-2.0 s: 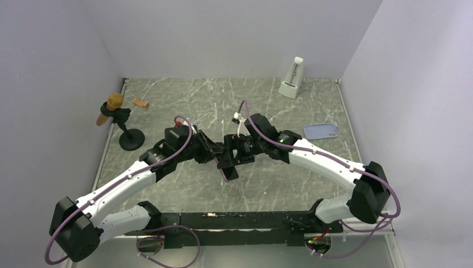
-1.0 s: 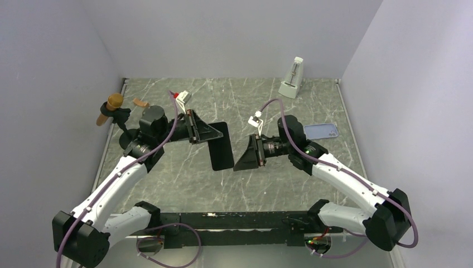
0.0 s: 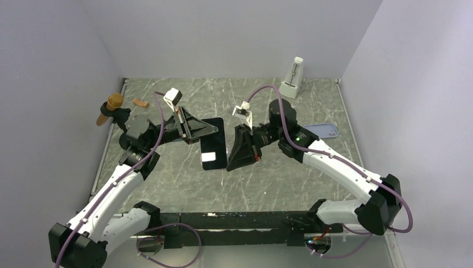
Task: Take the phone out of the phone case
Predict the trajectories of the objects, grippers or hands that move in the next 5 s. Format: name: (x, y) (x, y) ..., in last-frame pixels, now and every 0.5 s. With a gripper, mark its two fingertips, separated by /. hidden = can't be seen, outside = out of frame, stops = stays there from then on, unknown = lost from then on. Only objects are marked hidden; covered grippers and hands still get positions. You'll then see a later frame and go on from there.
black phone with pink edge: (214, 144) (211, 130) (209, 135) (209, 136) (212, 135) (212, 134) (211, 134) (209, 134) stops
clear phone case with white ring: (214, 144) (211, 130) (209, 135) (209, 136) (212, 135) (212, 134) (211, 134) (209, 134) stops
robot's left gripper: (219, 129)/(218, 129) (217, 116)/(217, 116) (216, 120)/(216, 119) (214, 119)/(214, 119) (215, 118)/(215, 117) (215, 118)/(215, 117) (213, 117)/(213, 116) stops
robot's right gripper: (226, 168)/(225, 167) (220, 155)/(220, 154) (230, 143)/(239, 141) (232, 153)/(233, 153) (227, 151)/(227, 152) (225, 154)/(226, 155) (224, 155)/(225, 156) (226, 155)/(226, 157) (223, 155)/(223, 156) (220, 156)/(221, 157) (215, 155)/(216, 157)

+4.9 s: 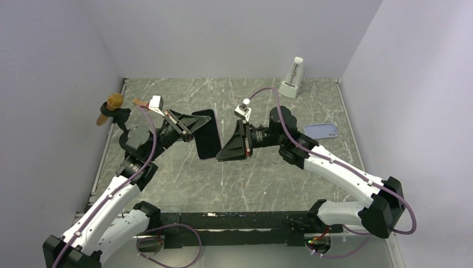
black phone with pink edge: (207, 134) (207, 133) (211, 130) (219, 124) (222, 123) (221, 122) (221, 121) (220, 123) (219, 126) (225, 129) (241, 136)
clear phone case with white ring: (207, 134) (207, 133) (211, 130) (219, 124) (222, 123) (221, 122) (221, 121) (220, 123) (219, 126) (225, 129) (215, 118)
robot's left gripper: (210, 118)/(210, 117) (211, 121)/(211, 120) (212, 132)/(216, 125) (207, 140)/(211, 140) (198, 144)/(204, 139) (213, 139)/(215, 137) (216, 137)/(216, 138) (215, 143)/(216, 145) (214, 147)/(215, 149) (208, 158)/(208, 158) (197, 164)/(208, 156)
robot's right gripper: (216, 155)/(218, 157) (210, 150)/(211, 151) (209, 144)/(209, 144) (219, 135)/(219, 136) (221, 136)/(221, 137) (220, 136)/(220, 137) (221, 135)/(221, 135) (222, 139)/(222, 140) (223, 140)/(223, 141) (224, 137)/(224, 138) (242, 148)/(243, 148)

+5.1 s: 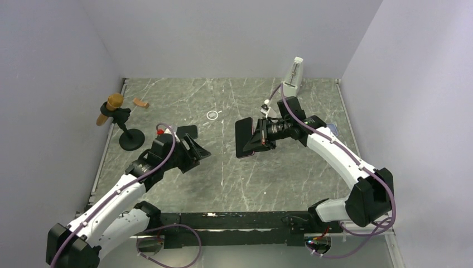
black phone with pink edge: (245, 137) (232, 149) (219, 149) (198, 154) (180, 161) (180, 160) stops
clear phone case with white ring: (213, 115) (213, 115) (213, 115) (213, 115) (213, 115) (213, 115) (213, 115) (213, 118) (213, 123) (217, 136) (223, 153)
robot's left gripper: (199, 162)/(210, 153) (223, 153)/(227, 146) (219, 145)/(219, 145) (182, 153)/(182, 152) (175, 159)/(175, 157) (184, 165)/(181, 145) (193, 126)/(207, 116) (213, 101)/(227, 105) (219, 118)/(232, 119) (227, 144)/(239, 146) (218, 145)/(234, 149)
robot's right gripper: (244, 150)/(245, 150) (235, 161)/(235, 161) (224, 160)/(228, 163) (238, 163)/(251, 166) (241, 167)/(255, 170) (242, 165)/(256, 168) (249, 158)/(263, 162) (256, 152)/(272, 155) (258, 150)/(275, 153) (257, 152)/(272, 155) (261, 155)/(276, 154)

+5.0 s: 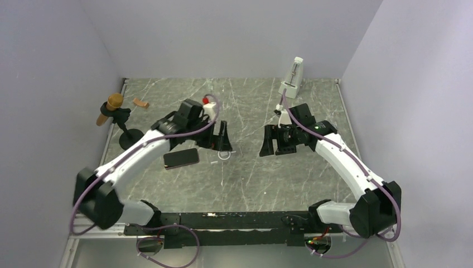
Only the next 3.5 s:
clear phone case with white ring: (224, 154) (223, 154) (223, 154) (253, 146) (306, 147) hidden hidden hidden
robot's left gripper: (215, 145)/(231, 149) (167, 162)/(188, 158) (157, 163)/(179, 163) (157, 156)/(180, 159) (158, 154)/(181, 157) (157, 154)/(180, 158) (160, 155)/(182, 158) (156, 156)/(177, 154)
robot's right gripper: (260, 155)/(275, 154) (230, 164)/(239, 154) (225, 162)/(229, 156) (237, 153)/(237, 153) (307, 131)/(307, 131) (323, 149)/(323, 149) (317, 132)/(329, 149) (287, 141)/(306, 148)

